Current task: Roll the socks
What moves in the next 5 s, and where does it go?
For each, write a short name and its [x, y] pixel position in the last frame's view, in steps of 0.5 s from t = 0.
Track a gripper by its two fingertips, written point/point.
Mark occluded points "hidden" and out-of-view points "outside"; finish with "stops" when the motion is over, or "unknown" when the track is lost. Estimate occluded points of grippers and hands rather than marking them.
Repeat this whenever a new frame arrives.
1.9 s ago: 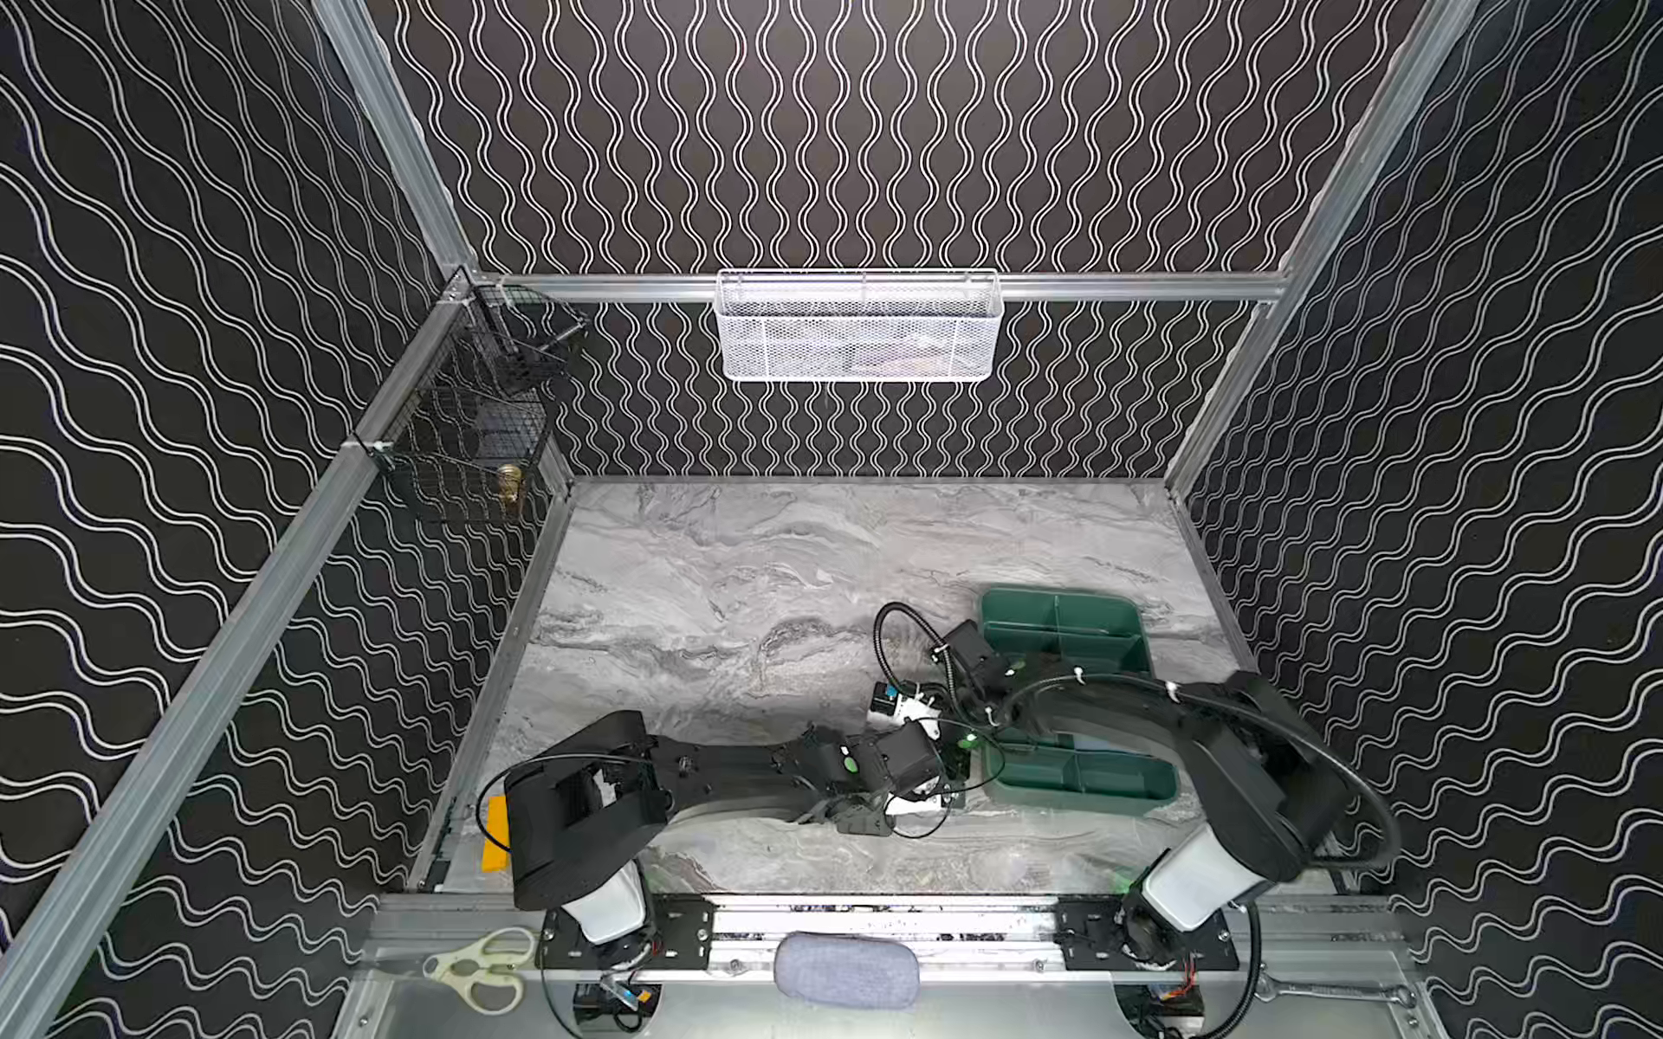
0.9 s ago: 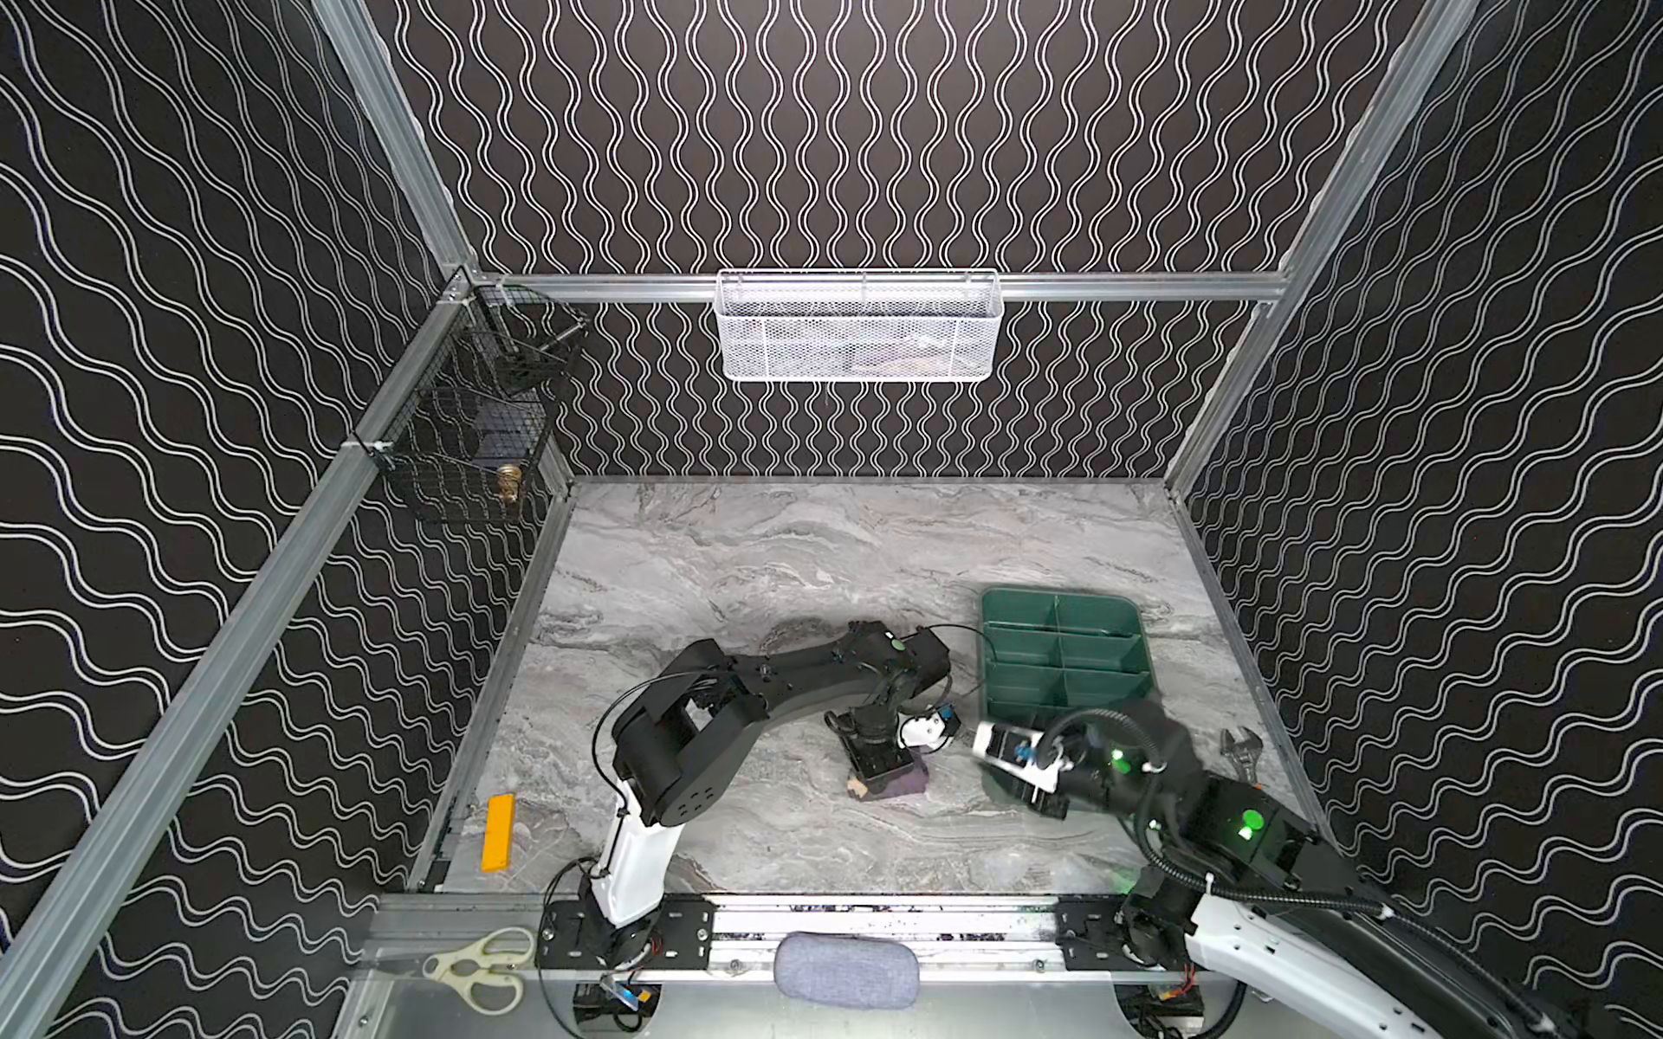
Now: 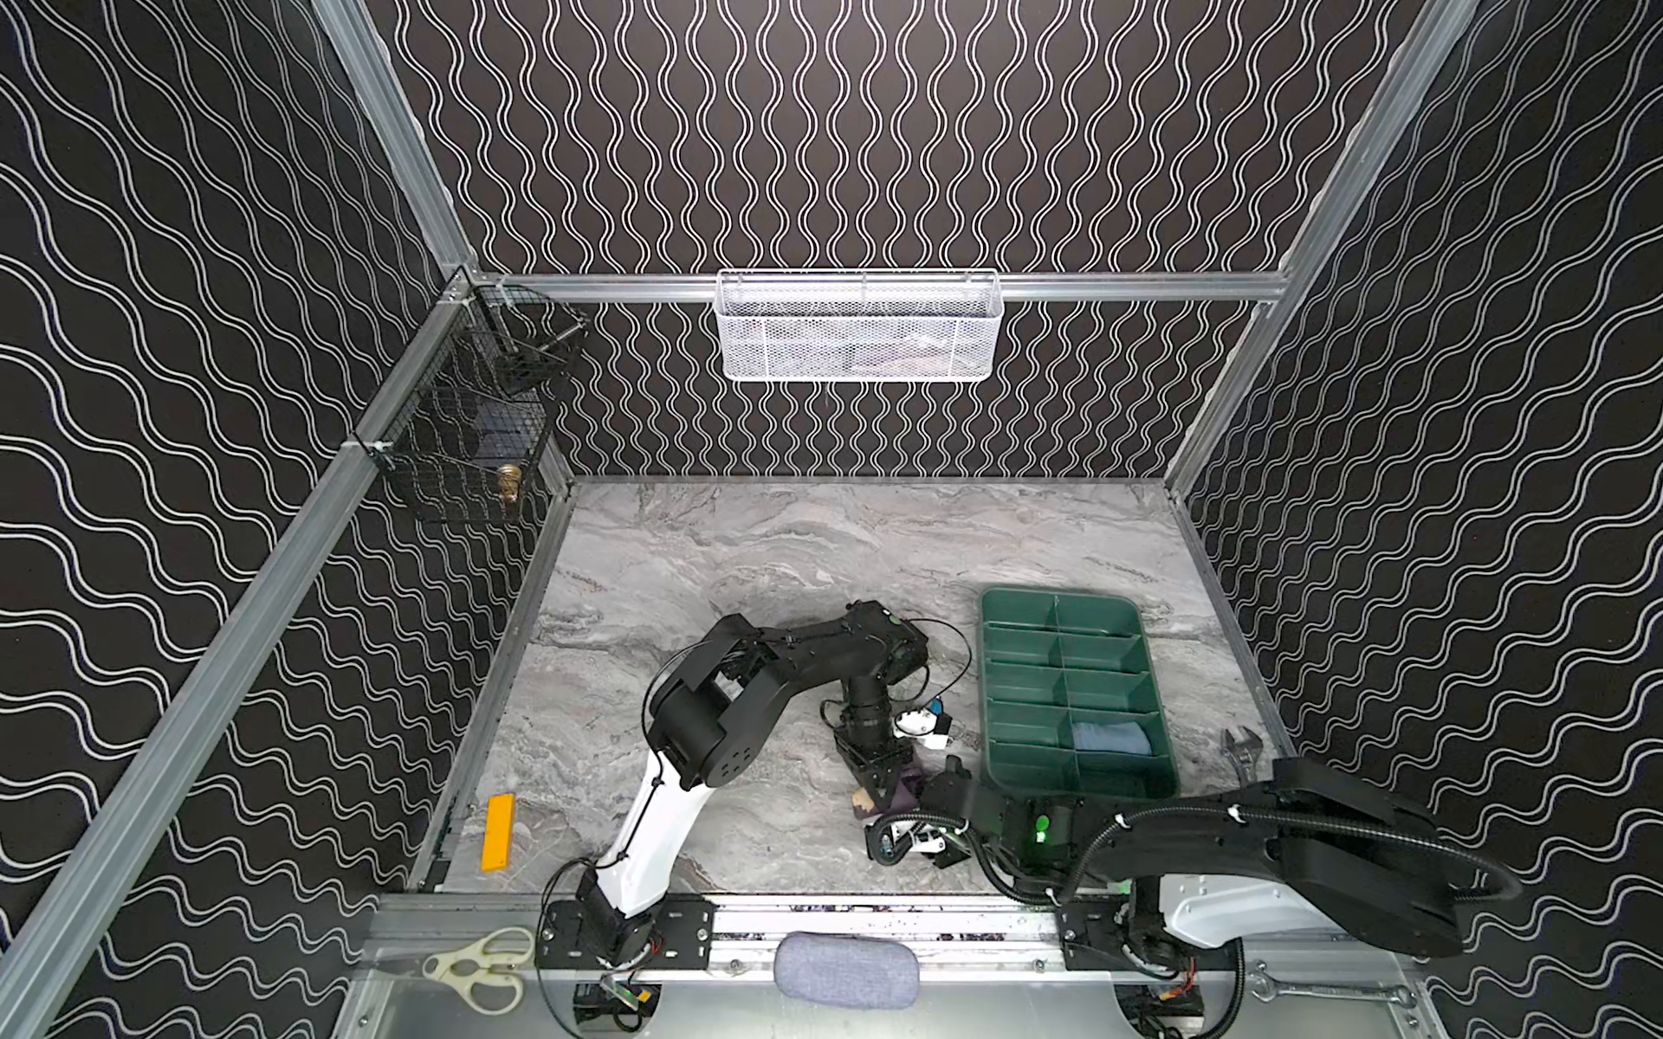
purple sock: [891, 792] hidden [865, 787] [864, 789] [868, 784] hidden hidden hidden [920, 764] [920, 770] hidden
robot's left gripper: [879, 806]/[882, 809] [868, 784]/[884, 806] [798, 672]/[823, 709] [752, 664]/[781, 718] [832, 764]/[827, 825] [860, 773]/[848, 826] [866, 791]/[865, 795] [887, 780]/[885, 791] [894, 778]/[895, 788] [905, 789]/[906, 796] [898, 811]/[901, 817]
robot's right gripper: [911, 812]/[906, 781] [903, 803]/[902, 798] [890, 820]/[889, 811] [886, 815]/[886, 807] [884, 808]/[885, 802] [884, 807]/[884, 801] [890, 797]/[890, 791] [915, 681]/[926, 645] [981, 704]/[995, 668] [948, 818]/[941, 780] [926, 802]/[917, 768]

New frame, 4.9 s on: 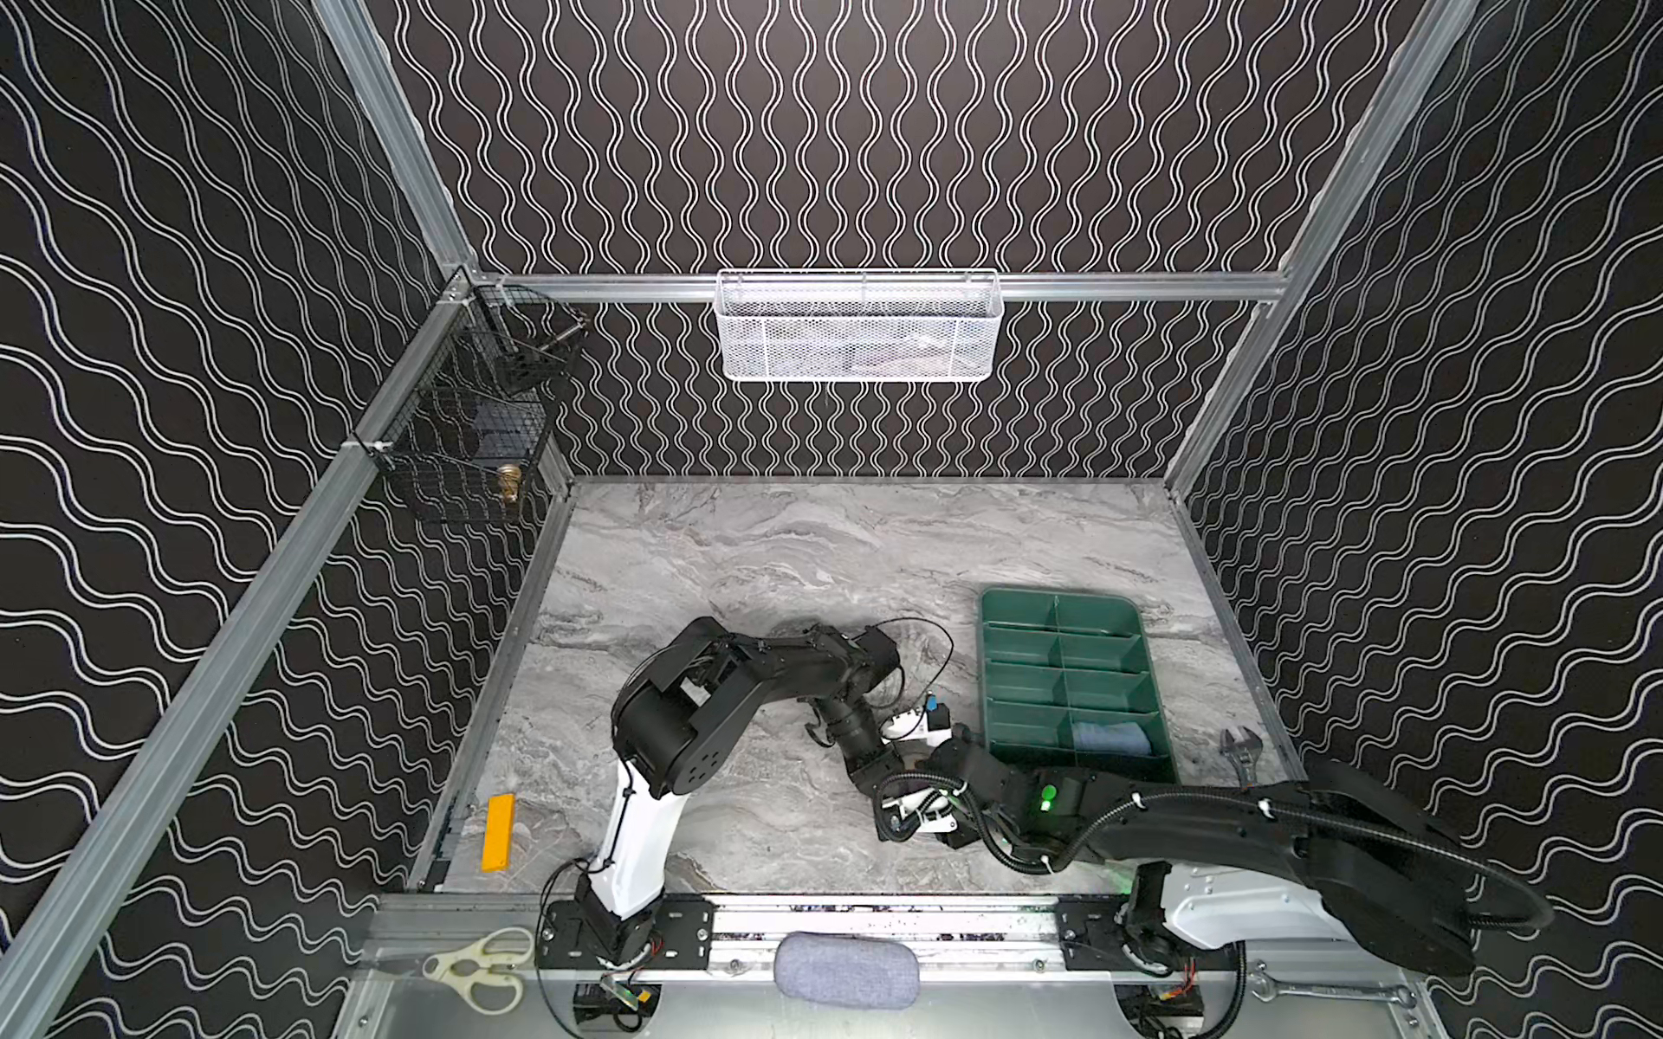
purple sock: hidden hidden [878, 787] [877, 787] hidden hidden hidden [909, 753] [898, 758] [878, 772] [845, 807]
robot's left gripper: [898, 810]/[901, 816] [876, 796]/[881, 809] [795, 706]/[810, 735] [767, 678]/[784, 721] [840, 758]/[836, 802] [879, 766]/[876, 805] [874, 769]/[873, 774] [876, 761]/[877, 772] [877, 757]/[880, 767] [869, 783]/[873, 789] [830, 819]/[836, 824]
robot's right gripper: [928, 798]/[920, 763] [910, 796]/[908, 790] [903, 808]/[901, 798] [892, 810]/[892, 802] [893, 799]/[893, 792] [893, 799]/[893, 793] [898, 782]/[898, 770] [928, 652]/[947, 612] [1000, 696]/[1020, 653] [937, 803]/[932, 757] [894, 822]/[882, 773]

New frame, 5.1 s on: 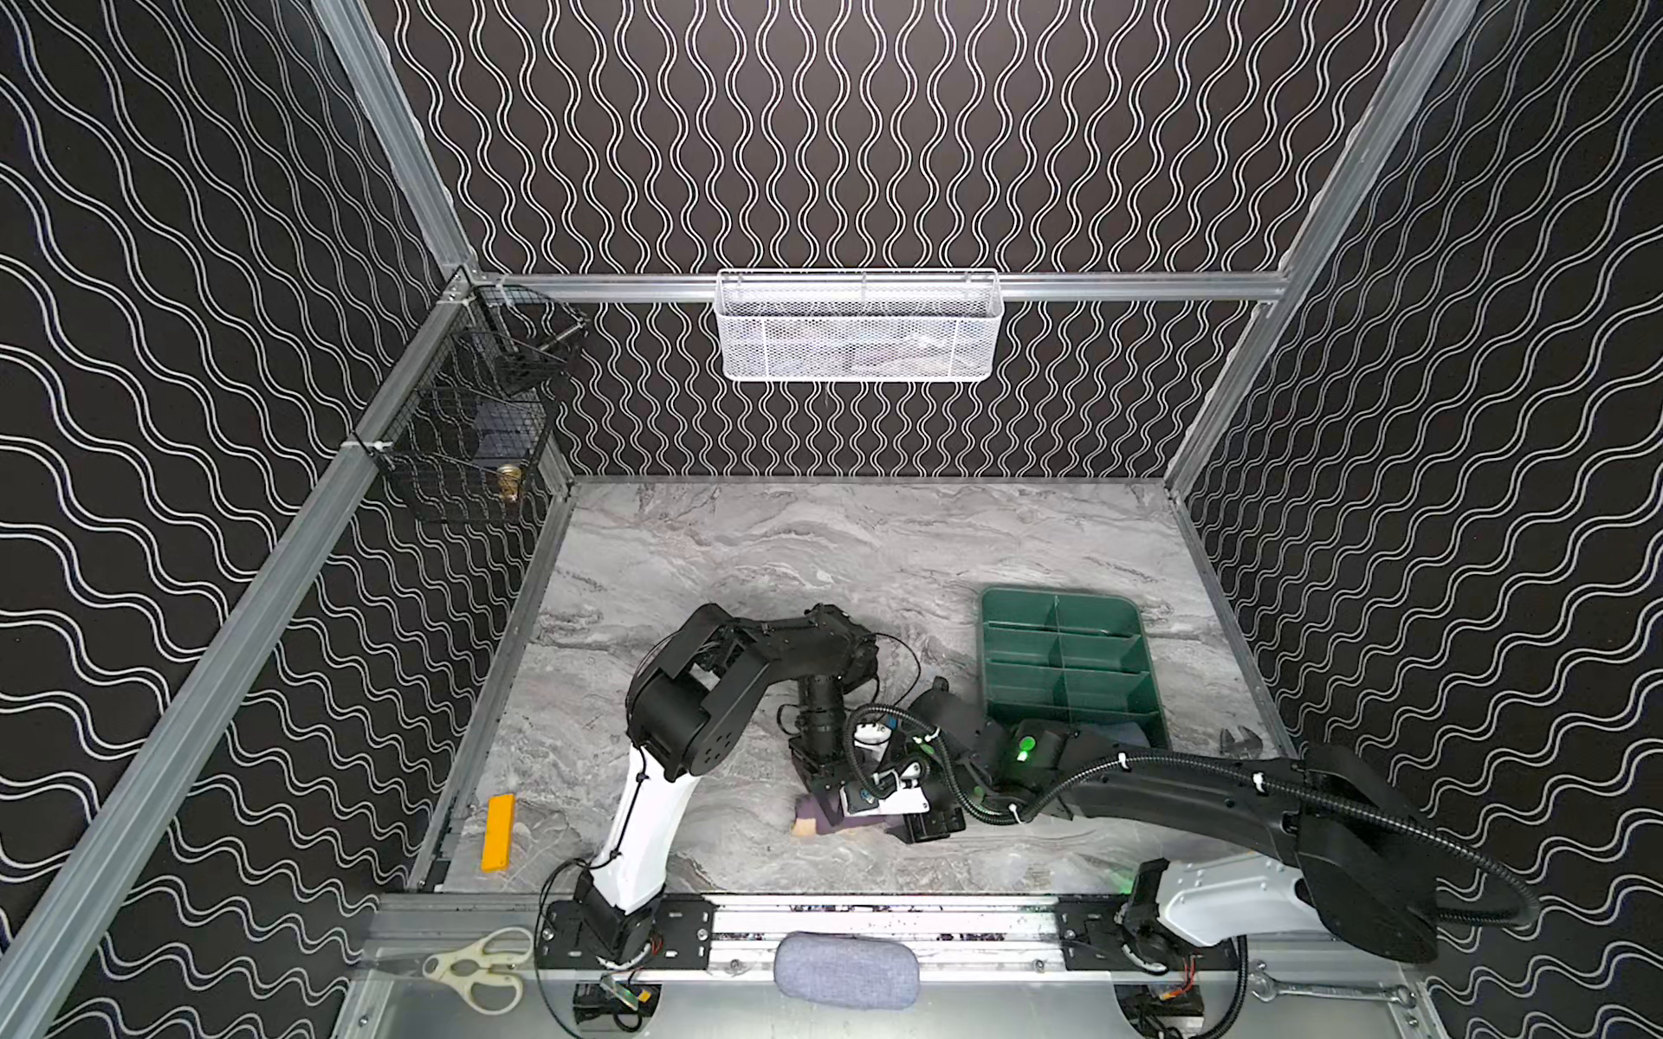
purple sock: [837, 813] [824, 817] [815, 816] [836, 799] [876, 734] [904, 683] hidden [1008, 720] [996, 717] stops
green compartment tray: [1071, 696] [1071, 696] [1071, 696] [1071, 696] [1071, 696] [1071, 696] [1068, 696] [1055, 696] [1040, 694] stops
light blue rolled sock: [1110, 738] hidden hidden hidden hidden hidden hidden [1091, 738] [1075, 736] stops
robot's left gripper: [828, 815]/[834, 821] [821, 816]/[827, 822] [808, 814]/[814, 820] [848, 721]/[865, 750] [818, 678]/[838, 715] [785, 671]/[810, 707] [797, 690]/[820, 724] stops
robot's right gripper: [887, 828]/[875, 778] [857, 835]/[851, 789] [841, 814]/[841, 812] [868, 809]/[867, 798] [889, 770]/[889, 759] [995, 704]/[998, 693] [1076, 745]/[1077, 733] [1043, 731]/[1041, 720] [1008, 726]/[1008, 717] [995, 731]/[995, 713] [985, 717]/[986, 668]

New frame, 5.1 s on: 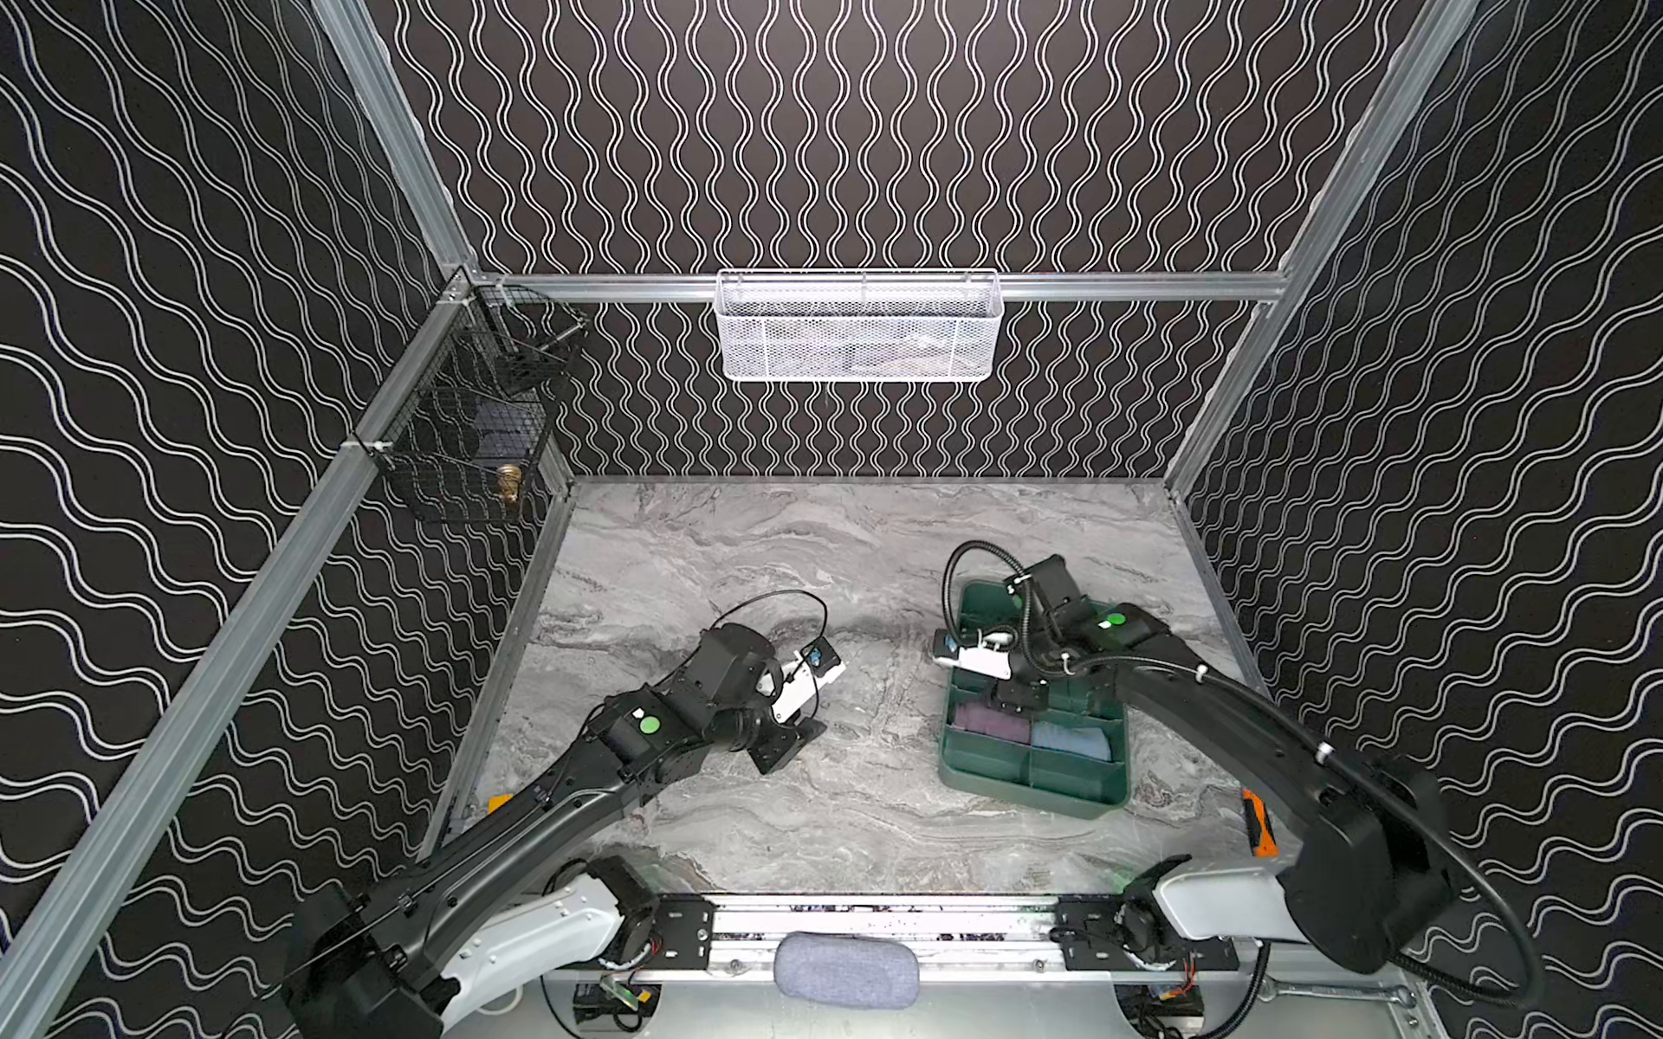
purple sock: [990, 722] [990, 722] [990, 722] [980, 715] [928, 681] [863, 644] [837, 629] stops
green compartment tray: [1037, 696] [1037, 696] [1037, 696] [1026, 689] [968, 655] [898, 618] [870, 603] stops
light blue rolled sock: [1068, 740] [1068, 740] [1068, 740] [1058, 733] [1002, 695] [932, 649] [904, 631] stops
robot's left gripper: [802, 697]/[823, 728] [798, 696]/[821, 728] [764, 664]/[817, 716] [752, 654]/[810, 697] [730, 639]/[794, 676] [708, 636]/[776, 667] [619, 627]/[689, 633] [618, 650]/[681, 648] [648, 620]/[708, 624] stops
robot's right gripper: [983, 697]/[986, 647] [1013, 585]/[1062, 545] [1022, 690]/[1075, 696] [1024, 681]/[1043, 685] [935, 622]/[936, 622] [849, 573]/[875, 578] [1074, 562]/[1123, 575] [1144, 649]/[1205, 676] [1086, 627]/[1153, 638] [1088, 609]/[1152, 620] [1087, 609]/[1152, 620]

